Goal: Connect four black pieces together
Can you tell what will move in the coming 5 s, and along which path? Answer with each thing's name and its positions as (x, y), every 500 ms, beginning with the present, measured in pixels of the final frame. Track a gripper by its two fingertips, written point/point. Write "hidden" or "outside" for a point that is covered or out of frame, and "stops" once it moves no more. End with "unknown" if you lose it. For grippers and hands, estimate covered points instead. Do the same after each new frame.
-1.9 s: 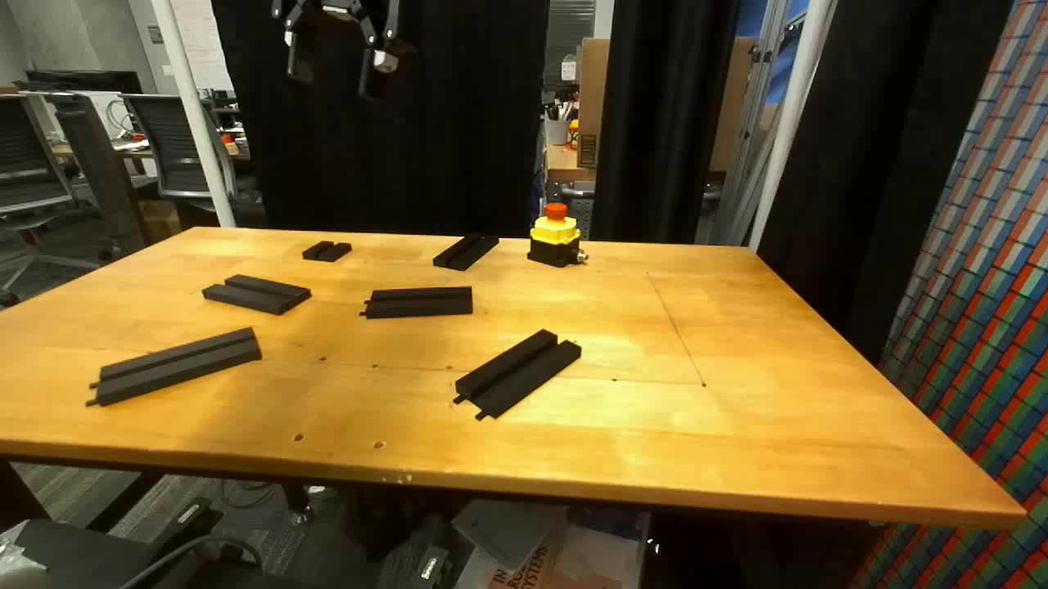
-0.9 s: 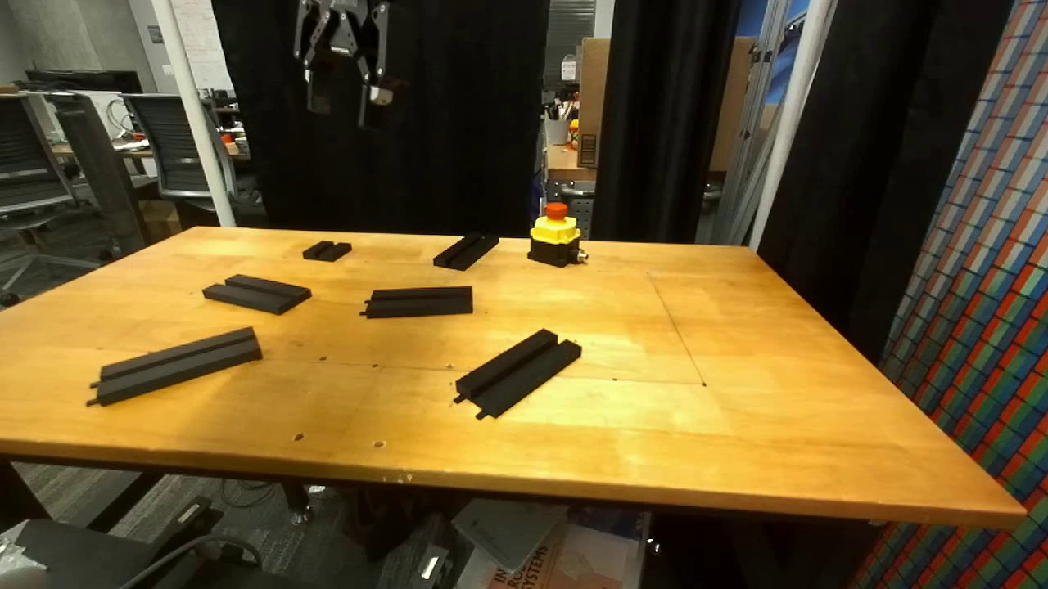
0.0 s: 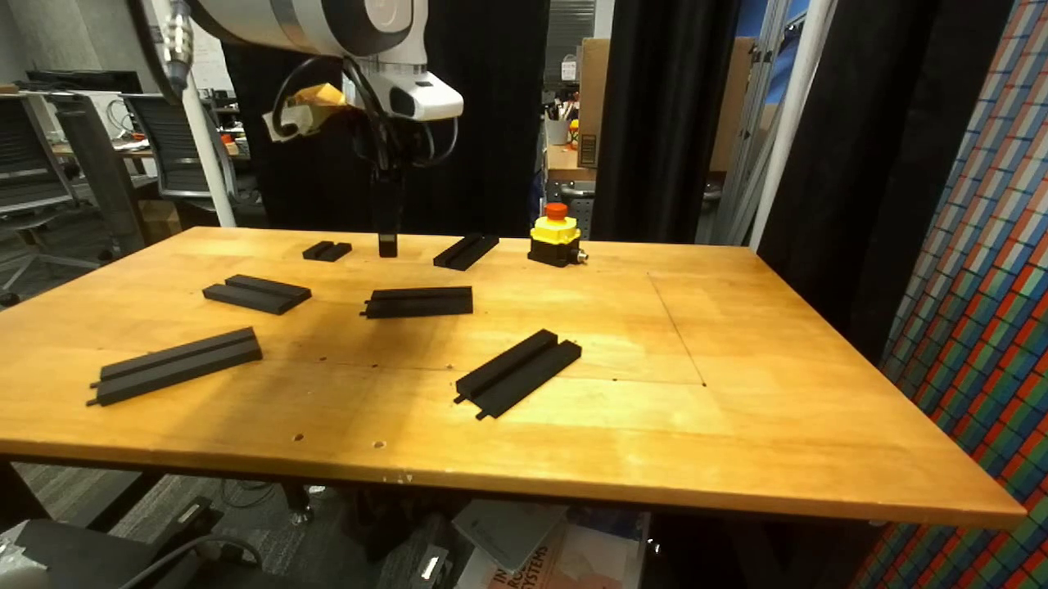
black grooved track piece: (419, 303) (419, 303) (419, 303) (419, 303) (419, 303) (422, 302) (447, 302) (496, 303) (525, 303) (553, 303) (574, 303)
gripper: (392, 256)/(394, 228) (395, 298)/(409, 270) (395, 300)/(407, 272) (404, 301)/(409, 274) (412, 309)/(414, 282) (417, 317)/(417, 293) (437, 316)/(436, 296) (515, 314)/(507, 294) (565, 310)/(551, 290) (566, 319)/(551, 299) (582, 318)/(567, 298)

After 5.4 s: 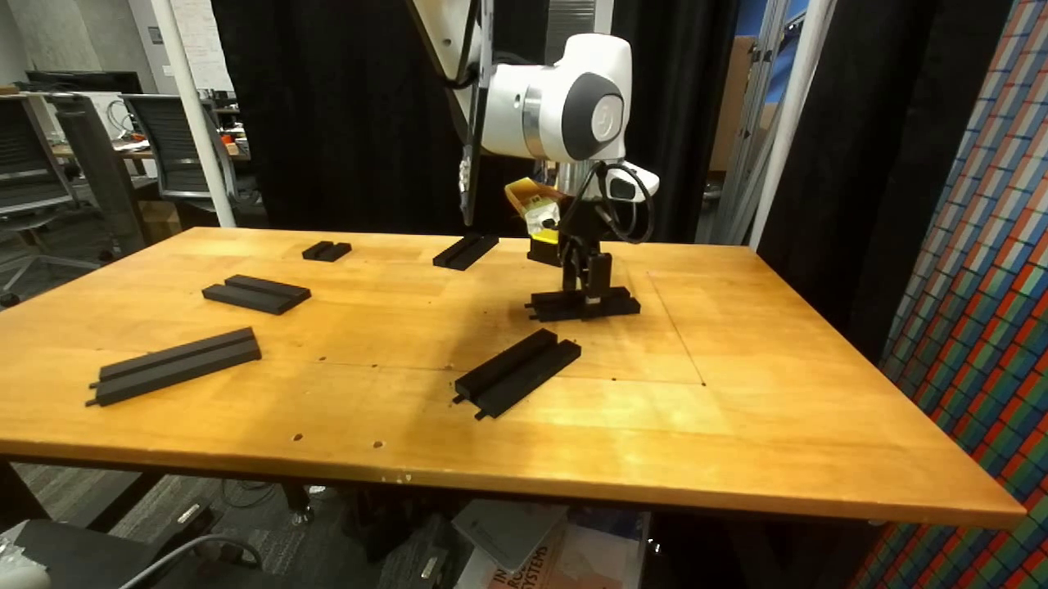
black grooved track piece: (518, 373) (518, 373) (518, 373) (518, 373) (518, 373) (518, 373) (518, 373) (496, 363) (470, 353) (439, 336) (417, 316)
gripper: (591, 317)/(571, 292) (571, 280)/(541, 258) (526, 287)/(479, 267) (509, 350)/(459, 322) (528, 371)/(476, 339) (535, 380)/(481, 348) (535, 391)/(480, 358) (531, 396)/(486, 368) (512, 384)/(478, 358) (425, 357)/(407, 330) (406, 331)/(400, 305)

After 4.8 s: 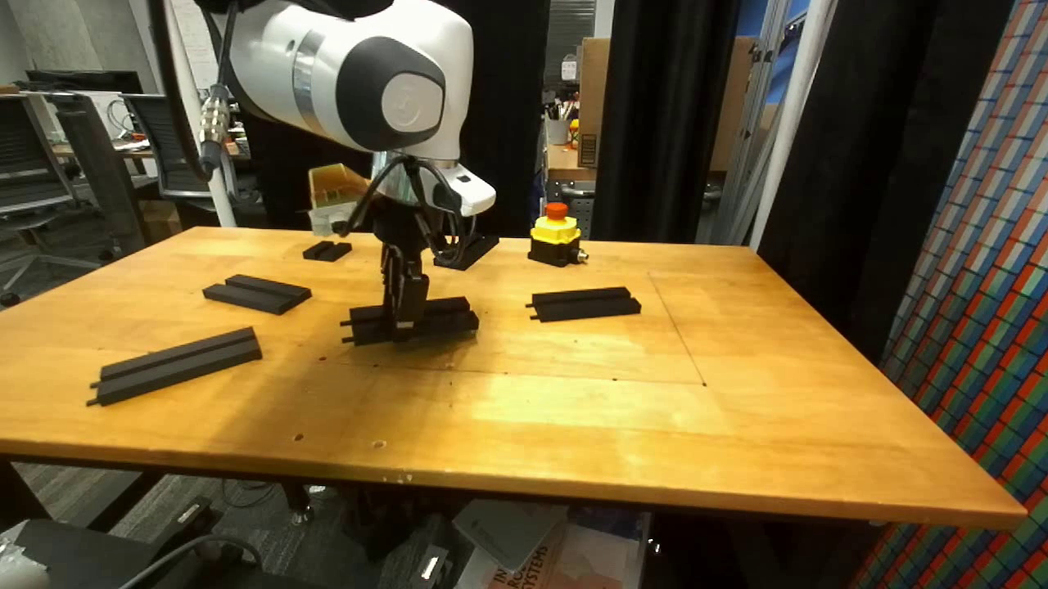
black grooved track piece: (413, 321) (423, 308) (451, 308) (466, 306) (474, 310) (483, 312) (487, 311) stops
gripper: (403, 341)/(393, 314) (411, 327)/(408, 301) (439, 327)/(436, 301) (456, 324)/(452, 300) (462, 328)/(458, 304) (472, 332)/(468, 307) (475, 329)/(471, 305) stops

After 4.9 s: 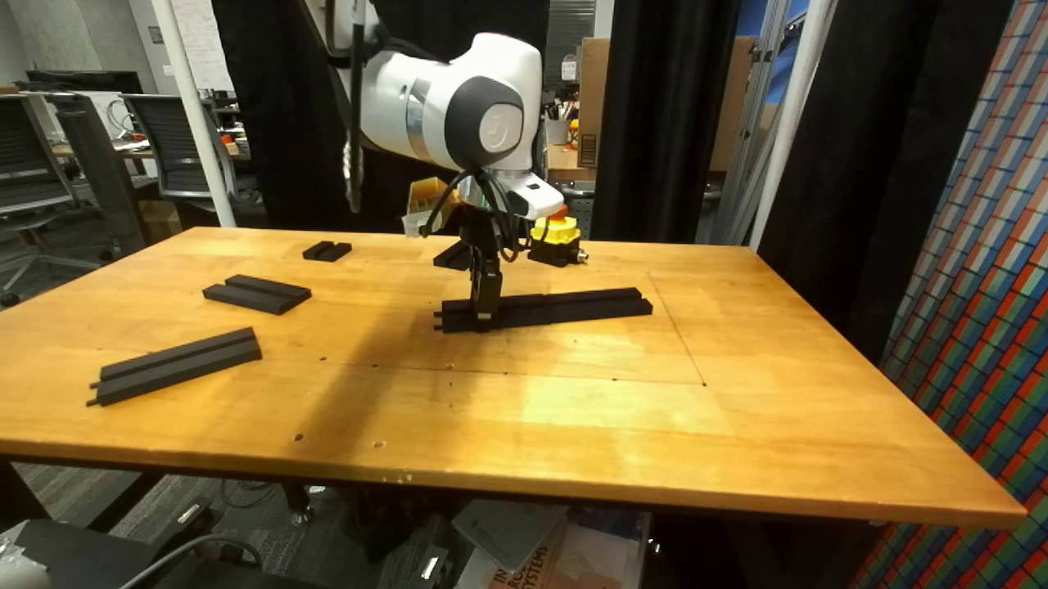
gripper: (483, 331)/(478, 308) (486, 339)/(475, 309) (472, 317)/(460, 290) (389, 279)/(379, 255) (311, 279)/(313, 254) (270, 279)/(289, 255) (235, 281)/(266, 260) (225, 288)/(260, 266) (236, 300)/(271, 277) (239, 305)/(275, 282) (243, 312)/(278, 288)

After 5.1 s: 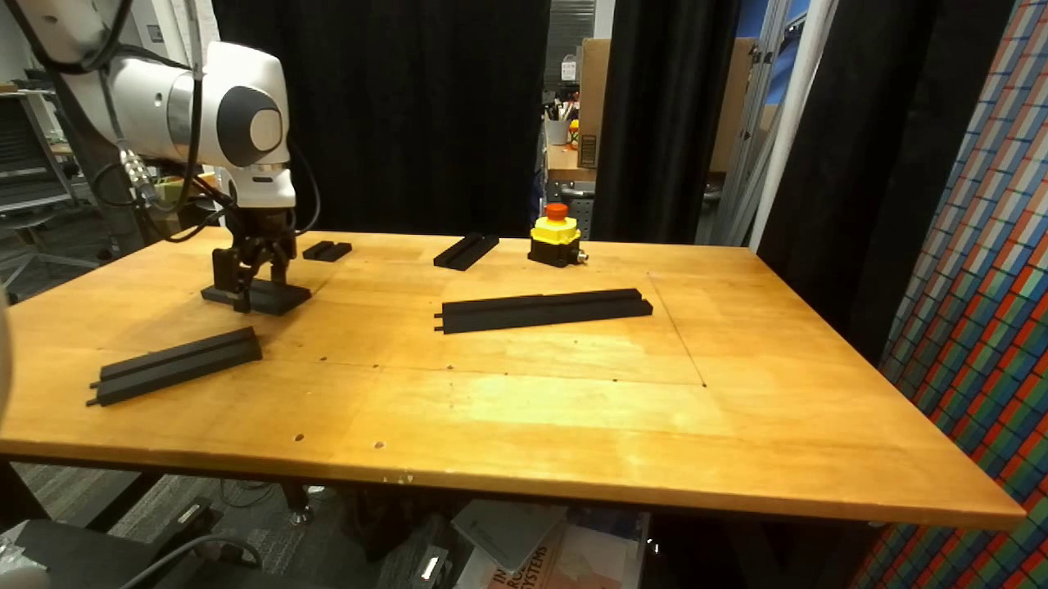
black grooved track piece: (255, 296) (259, 295) (326, 294) (383, 285) (364, 283) (354, 295) (356, 308) (364, 315) (371, 316) (377, 315) (383, 314)
gripper: (245, 311)/(279, 288) (257, 307)/(283, 289) (330, 306)/(348, 287) (399, 298)/(405, 278) (384, 296)/(382, 275) (375, 310)/(373, 288) (376, 322)/(374, 300) (386, 333)/(384, 310) (392, 333)/(390, 311) (397, 329)/(393, 307) (405, 330)/(400, 308)

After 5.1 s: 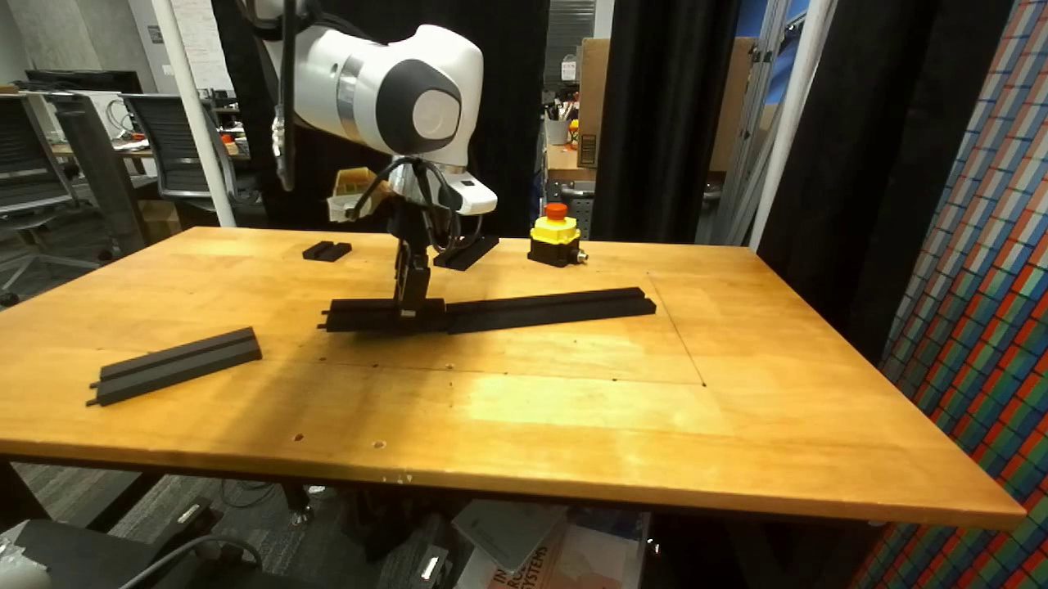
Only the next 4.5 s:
black grooved track piece: (385, 314) (385, 315) (386, 317) (389, 319) (395, 323) (399, 325) (402, 327) stops
gripper: (406, 330)/(402, 308) (407, 330)/(403, 308) (406, 333)/(402, 310) (411, 334)/(406, 311) (417, 336)/(411, 314) (423, 342)/(415, 319) (426, 341)/(417, 318) stops

